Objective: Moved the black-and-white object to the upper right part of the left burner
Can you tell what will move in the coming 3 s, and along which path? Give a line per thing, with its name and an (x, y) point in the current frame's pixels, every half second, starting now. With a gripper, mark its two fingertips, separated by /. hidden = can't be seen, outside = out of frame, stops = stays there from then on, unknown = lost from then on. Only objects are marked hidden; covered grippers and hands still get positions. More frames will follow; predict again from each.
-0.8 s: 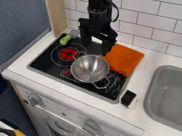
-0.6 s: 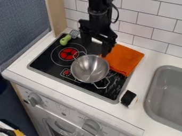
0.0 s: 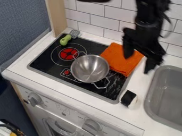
black-and-white toy sushi: (129, 99) (128, 101) (133, 100) (135, 101) (137, 101) (124, 71) (94, 37)
black robot gripper: (127, 58)/(146, 74) (123, 91)/(142, 108) (129, 99)/(148, 114) (131, 99)/(145, 110) (133, 99)/(143, 107) (121, 69)/(129, 74) (91, 35)/(99, 38)

